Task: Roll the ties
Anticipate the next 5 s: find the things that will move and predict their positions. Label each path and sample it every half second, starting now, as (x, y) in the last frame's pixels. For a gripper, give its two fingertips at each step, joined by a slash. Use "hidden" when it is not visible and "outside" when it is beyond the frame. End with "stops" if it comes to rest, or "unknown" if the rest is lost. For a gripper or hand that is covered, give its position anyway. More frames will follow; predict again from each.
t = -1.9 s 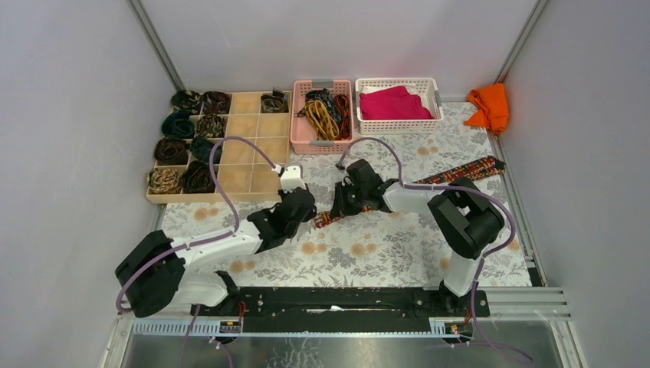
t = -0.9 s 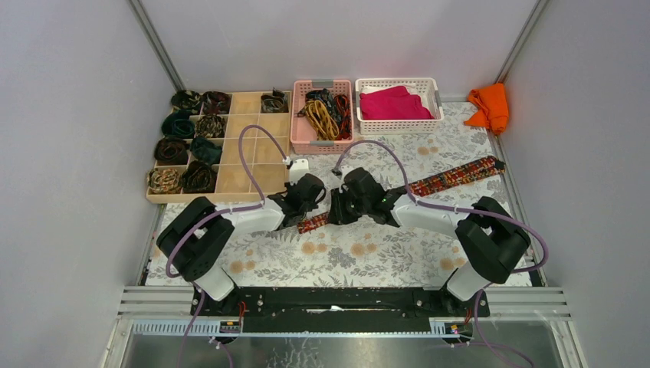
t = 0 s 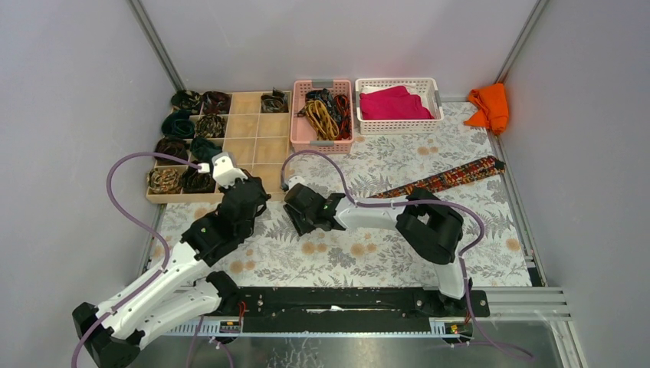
robot's left gripper: (260, 178)/(260, 178) (261, 182)/(261, 182) (280, 186)/(280, 186) (289, 184)/(289, 184) (283, 179)/(283, 179) (284, 182)/(284, 182) (293, 184)/(293, 184) (299, 174)/(299, 174) (299, 171)/(299, 171) (301, 173)/(301, 173) (303, 176)/(303, 176)
robot's right gripper: (297, 228)/(306, 222) (301, 224)/(302, 223) (309, 219)/(310, 219) (315, 222)/(316, 222) (304, 223)/(304, 223) (305, 222)/(305, 222) (321, 218)/(322, 218) (318, 220)/(318, 219) (314, 219)/(315, 219) (312, 214)/(312, 214) (325, 212)/(326, 212)

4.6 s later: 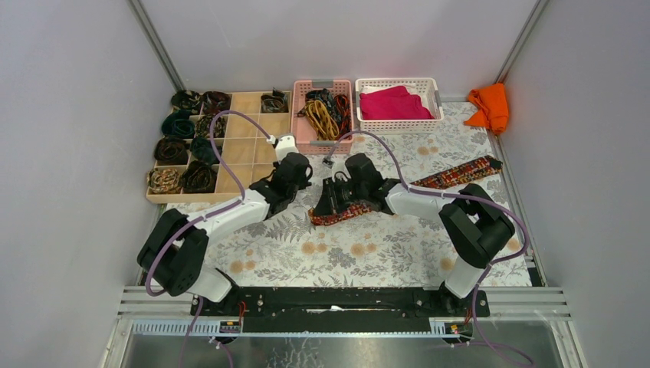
robot's left gripper: (301, 173)/(301, 173) (304, 177)/(304, 177) (315, 171)/(315, 171) (319, 171)/(319, 171) (321, 174)/(321, 174) (322, 175)/(322, 175) (324, 177)/(324, 177) (327, 183)/(327, 183) (334, 190)/(334, 190) (333, 197)/(333, 197) (332, 204)/(332, 204)
robot's right gripper: (314, 213)/(314, 213) (330, 212)/(330, 212) (325, 214)/(325, 214) (320, 210)/(320, 209) (325, 202)/(326, 202) (342, 205)/(343, 205) (351, 210)/(358, 209) (357, 212)/(359, 212) (353, 209)/(360, 206) (342, 233)/(342, 233) (329, 226)/(329, 226)

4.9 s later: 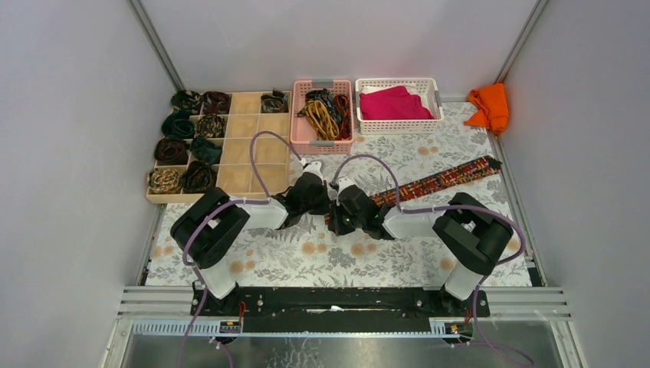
red and orange patterned tie: (413, 190) (413, 190) (413, 190) (413, 190) (413, 190) (413, 190) (412, 190) (411, 189) (409, 189) (399, 192) (389, 194)
robot's left gripper: (332, 204)/(332, 204) (328, 201)/(328, 201) (330, 193)/(330, 193) (337, 191)/(337, 191) (336, 190)/(336, 190) (299, 164)/(299, 164) (278, 173)/(278, 173) (276, 175)/(276, 175) (277, 179)/(277, 179) (279, 182)/(279, 182) (288, 184)/(288, 184)
robot's right gripper: (329, 227)/(329, 227) (329, 225)/(329, 225) (348, 229)/(348, 229) (349, 219)/(349, 219) (351, 215)/(351, 215) (337, 213)/(346, 209) (318, 216)/(332, 207) (322, 216)/(333, 208) (323, 211)/(324, 210) (300, 220)/(301, 220) (310, 220)/(311, 220)

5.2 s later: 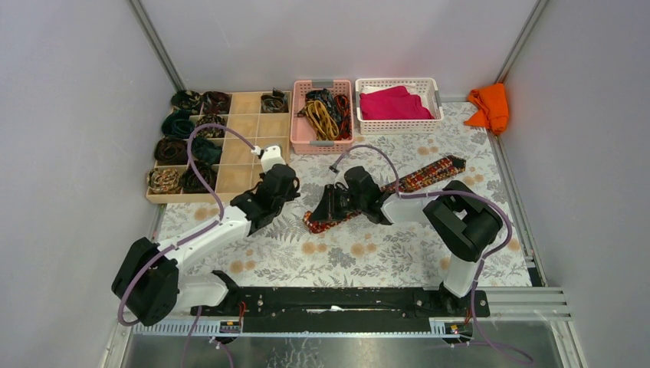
robot's left gripper: (292, 183)/(292, 183) (310, 187)/(310, 187) (327, 211)/(327, 211) (327, 220)/(327, 220) (331, 224)/(331, 224) (332, 222)/(332, 222) (332, 216)/(332, 216) (328, 204)/(328, 204) (338, 221)/(338, 221) (341, 224)/(341, 224) (336, 218)/(336, 218)
robot's right gripper: (310, 219)/(311, 219) (309, 217)/(310, 217) (312, 221)/(312, 221) (314, 227)/(314, 227) (325, 215)/(325, 215) (336, 214)/(337, 214) (344, 214)/(345, 214) (345, 215)/(350, 214) (346, 215)/(352, 214) (349, 209)/(357, 208) (350, 206)/(360, 203)

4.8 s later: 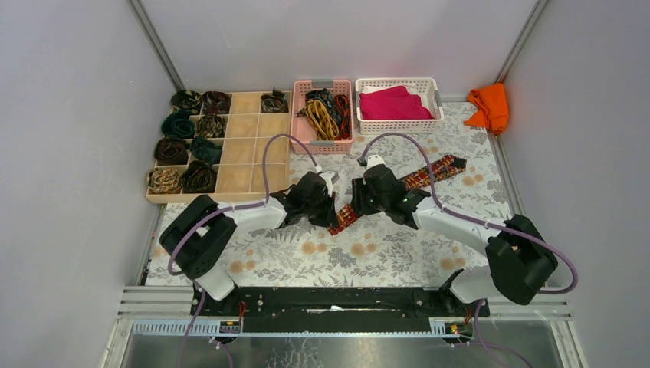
robot's left gripper: (338, 223)/(338, 223) (320, 188)/(320, 188) (289, 188)/(289, 188) (289, 191)/(289, 191) (287, 189)/(287, 189) (290, 186)/(290, 186) (307, 176)/(307, 176) (330, 185)/(330, 185) (338, 204)/(338, 204) stops
robot's right gripper: (352, 205)/(361, 203) (340, 221)/(351, 215) (322, 228)/(334, 217) (328, 230)/(338, 218) (326, 223)/(330, 220) (313, 213)/(316, 211) (323, 212)/(325, 212) (324, 212)/(325, 212) (325, 212)/(326, 212) (333, 211)/(334, 211) (348, 208)/(349, 208)

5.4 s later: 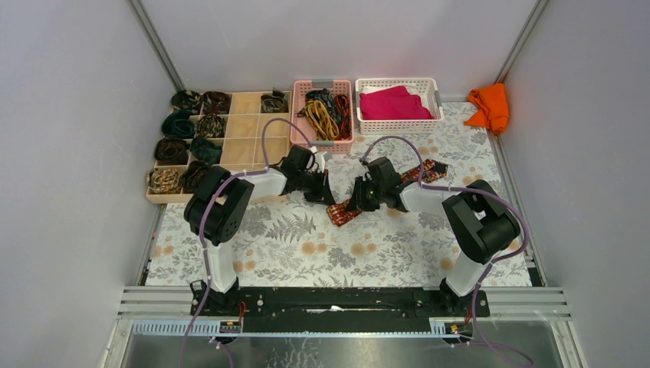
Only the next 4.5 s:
robot's left gripper: (335, 203)/(335, 203) (342, 205)/(342, 205) (342, 212)/(342, 212) (342, 212)/(342, 212) (332, 197)/(332, 197) (325, 193)/(325, 193) (335, 203)/(335, 203) (337, 204)/(337, 204) (318, 177)/(318, 177) (292, 174)/(292, 174)
robot's right gripper: (348, 208)/(350, 209) (348, 207)/(350, 208) (350, 205)/(353, 205) (352, 205)/(363, 203) (352, 200)/(359, 198) (354, 221)/(354, 221) (346, 223)/(346, 223) (343, 221)/(343, 221) (352, 215)/(356, 213) (332, 214)/(344, 204)

